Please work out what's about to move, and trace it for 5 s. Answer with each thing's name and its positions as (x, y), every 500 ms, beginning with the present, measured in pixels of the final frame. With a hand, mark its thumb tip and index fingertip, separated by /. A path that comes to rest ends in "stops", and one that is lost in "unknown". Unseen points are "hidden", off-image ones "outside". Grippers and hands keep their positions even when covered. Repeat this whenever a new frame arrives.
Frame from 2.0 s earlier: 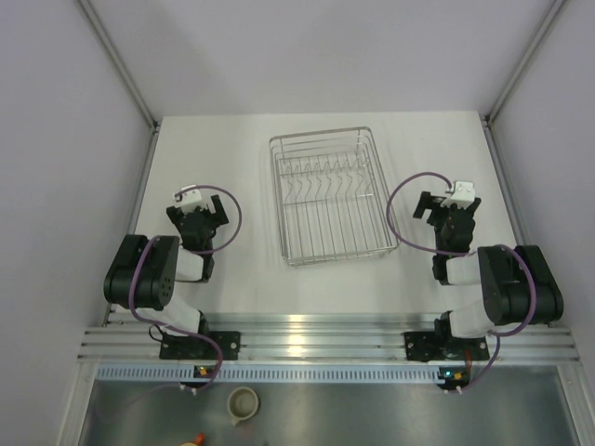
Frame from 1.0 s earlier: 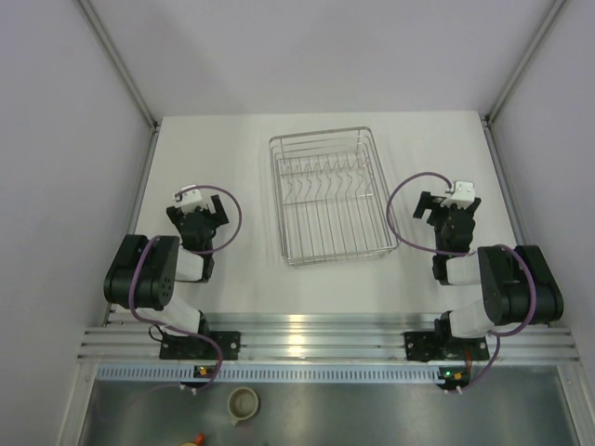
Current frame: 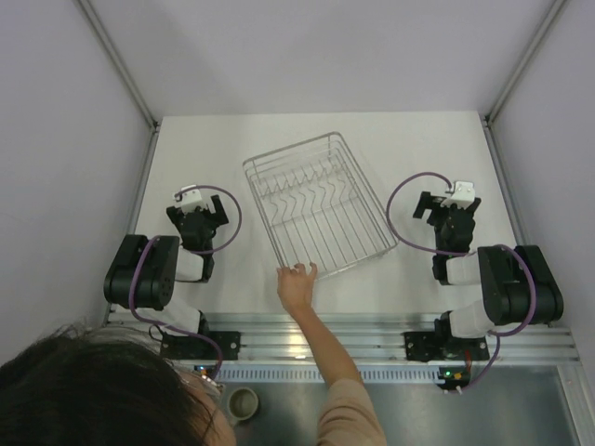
wire dish rack: (319, 205) (320, 188) (326, 168) (327, 171) (332, 182) (341, 177) (355, 170) (359, 159) (360, 155) (361, 151) (365, 148)
hand on the right: (279, 269)/(286, 267) (313, 247)/(319, 239) (330, 219)/(334, 202) (265, 231)/(274, 193) (287, 240)/(303, 230) (298, 223)/(313, 218) (314, 219)/(329, 213) (342, 212)/(356, 207) (345, 206)/(361, 200) (348, 200)/(367, 193) (351, 195)/(371, 187)

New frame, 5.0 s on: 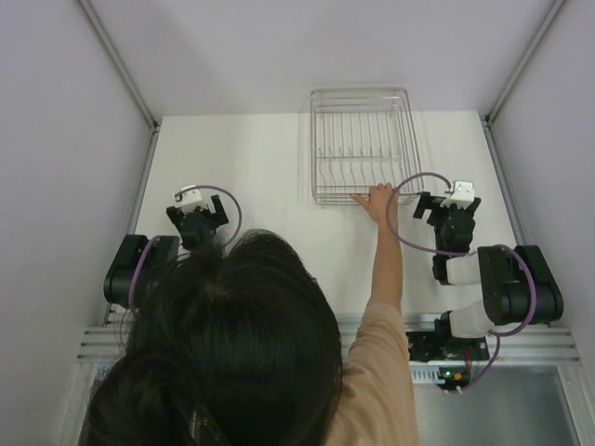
wire dish rack: (364, 148) (370, 144) (369, 146) (366, 150) (358, 160) stops
orange cup with yellow inside: hidden hidden hidden hidden hidden hidden (192, 444) (193, 444) (196, 444) (205, 444) hidden
hand on the left: outside outside outside outside outside outside outside (203, 443)/(193, 431) (209, 442)/(207, 431) (225, 437)/(211, 436) outside
hand on the right: (351, 195)/(371, 187) (357, 191)/(376, 183) (358, 203)/(373, 187) (356, 215)/(368, 193) (350, 231)/(360, 206) (346, 301)/(360, 268) (343, 366)/(361, 329) outside outside outside outside

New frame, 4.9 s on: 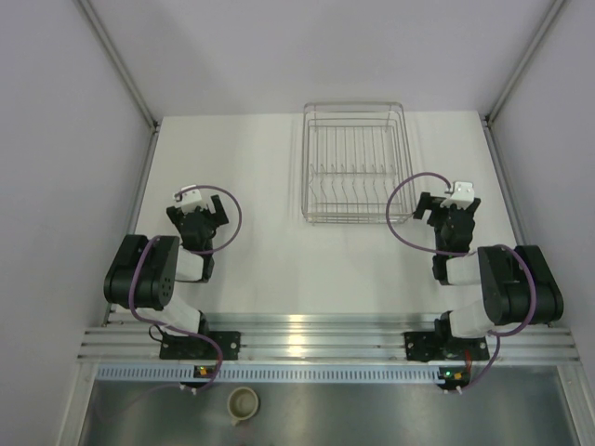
grey-beige cup with handle: (243, 404) (243, 404) (243, 404) (246, 395) (250, 385) (264, 379) (258, 315) hidden hidden (244, 220) hidden
pink mug with white inside: hidden hidden (341, 439) hidden hidden (311, 444) (332, 351) (292, 255) (274, 194) (275, 167) (275, 166)
brown mug: hidden hidden hidden hidden hidden hidden (313, 334) hidden (253, 177) stops
olive mug with black inside: hidden hidden hidden hidden hidden hidden (328, 366) hidden (263, 197) (264, 195) (259, 198)
dark blue mug: hidden hidden hidden hidden hidden hidden (356, 347) (310, 276) (288, 212) (284, 186) (282, 192)
hand on the left: outside outside outside outside (258, 418)/(247, 387) (268, 401)/(259, 383) (260, 331)/(253, 320) outside outside outside outside
hand on the right: outside outside (310, 432)/(334, 443) outside outside (284, 441)/(299, 444) (310, 368)/(325, 357) (275, 266)/(288, 260) (259, 199)/(269, 196) (259, 173)/(276, 168) (265, 205)/(270, 186)

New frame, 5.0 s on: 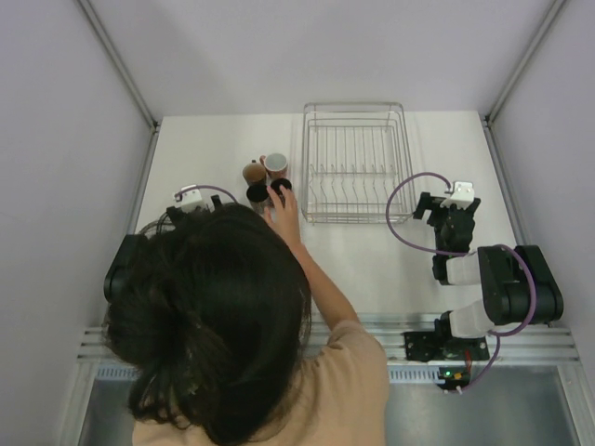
small beige cup: hidden hidden hidden hidden hidden hidden hidden hidden (295, 254) (268, 249) (249, 245)
hand on the right: (266, 208)/(270, 188) outside outside outside outside outside outside outside (293, 292)/(305, 272) (307, 357)/(320, 333) (316, 402)/(331, 375)

